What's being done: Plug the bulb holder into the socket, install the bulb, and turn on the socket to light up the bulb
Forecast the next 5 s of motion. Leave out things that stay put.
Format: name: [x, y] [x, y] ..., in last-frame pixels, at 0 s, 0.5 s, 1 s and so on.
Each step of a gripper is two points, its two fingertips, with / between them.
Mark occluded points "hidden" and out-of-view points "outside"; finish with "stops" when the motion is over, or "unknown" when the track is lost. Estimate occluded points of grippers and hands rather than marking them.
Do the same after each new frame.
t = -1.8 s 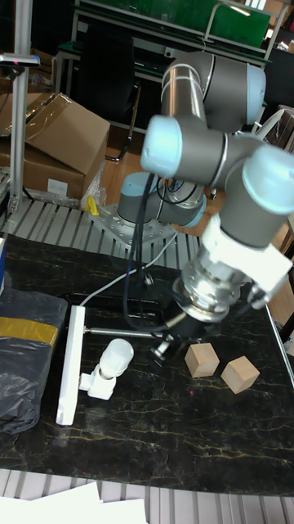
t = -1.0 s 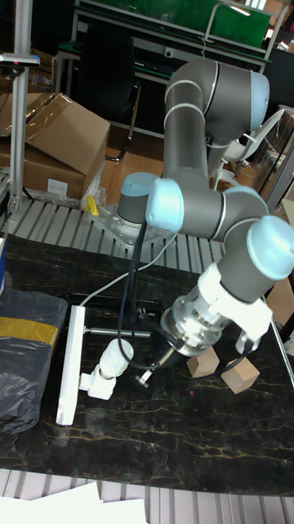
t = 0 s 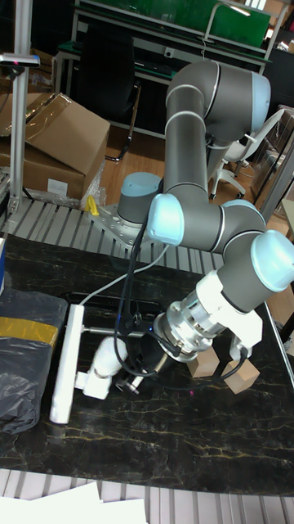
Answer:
white light bulb: [110, 357] [103, 355] [98, 352] [95, 351] [93, 350] [94, 350] [96, 351] stops
white bulb holder: [95, 383] [89, 381] [85, 379] stops
white power strip: [68, 364] [64, 361] [60, 359] stops
black two-finger gripper: [114, 386]/[114, 382] [108, 384]/[108, 380] [103, 382]/[103, 378] [101, 380]/[101, 377] [101, 379]/[101, 376] [104, 378]/[104, 375] [113, 375]/[113, 372] [123, 370]/[123, 366] [133, 363]/[133, 360] [135, 348]/[136, 344] [133, 330]/[133, 326]

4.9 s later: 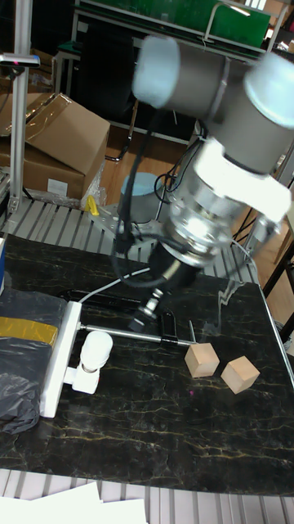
black two-finger gripper: [135, 329]/[136, 326] [124, 331]/[125, 327] [114, 333]/[115, 328] [109, 338]/[110, 329] [108, 349]/[107, 328] [105, 352]/[104, 331] [102, 355]/[101, 333] [99, 358]/[98, 336] [98, 359]/[98, 337] [96, 358]/[97, 338] [94, 357]/[97, 339]

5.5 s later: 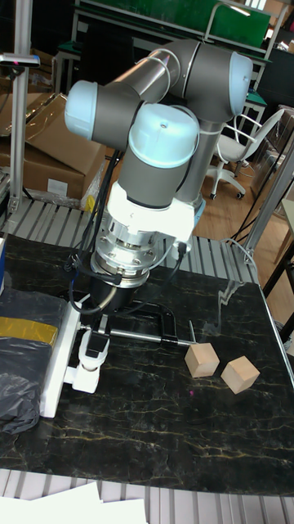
black two-finger gripper: [91, 355]/[97, 340] [91, 355]/[97, 340] [90, 355]/[98, 340] [89, 355]/[98, 340] [89, 355]/[99, 341] [88, 355]/[100, 341] [88, 355]/[101, 342] [87, 355]/[101, 342] [87, 354]/[102, 343] stops

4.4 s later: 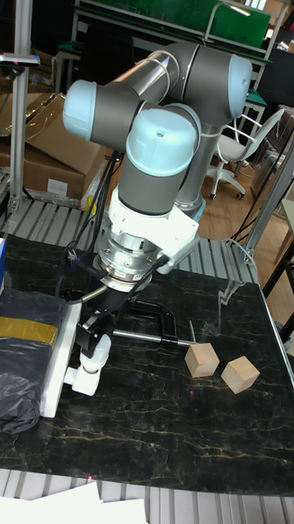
white light bulb: [95, 353] [95, 352] [94, 351] [95, 351] [96, 351] [97, 352] [97, 353] [98, 354] [98, 354] [100, 354] [103, 353]
black two-finger gripper: [86, 354]/[103, 343] [85, 353]/[104, 343] [85, 353]/[104, 343] [85, 352]/[106, 344] [85, 351]/[108, 345] [85, 351]/[109, 346] [85, 351]/[110, 347] [85, 352]/[111, 347] [86, 353]/[111, 348] [88, 354]/[114, 347] [90, 354]/[119, 345]

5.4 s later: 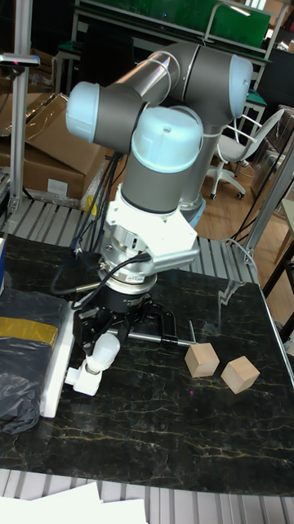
white light bulb: [103, 353] [103, 353] [102, 353] [102, 353] [102, 353] [102, 353] [101, 353] [100, 352] [97, 349] [94, 347] [94, 347]
black two-finger gripper: [90, 355]/[120, 345] [102, 358]/[125, 343] [113, 364]/[129, 347] [122, 372]/[132, 360] [132, 380]/[134, 373] [118, 384]/[120, 380] [109, 383]/[110, 379] [103, 381]/[104, 377] [101, 379]/[102, 375] [100, 377]/[101, 373] [108, 371]/[109, 368]

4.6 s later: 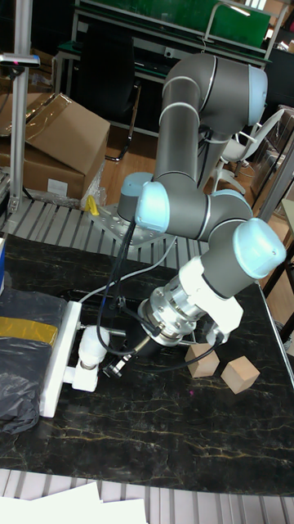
black two-finger gripper: [100, 377]/[101, 373] [111, 370]/[111, 366] [121, 363]/[122, 359] [131, 356]/[132, 353] [131, 349]/[132, 342] [122, 348]/[123, 336] [112, 350]/[111, 332] [106, 352]/[104, 332] [103, 356]/[102, 335] [100, 360]/[99, 339] [100, 361]/[99, 340]

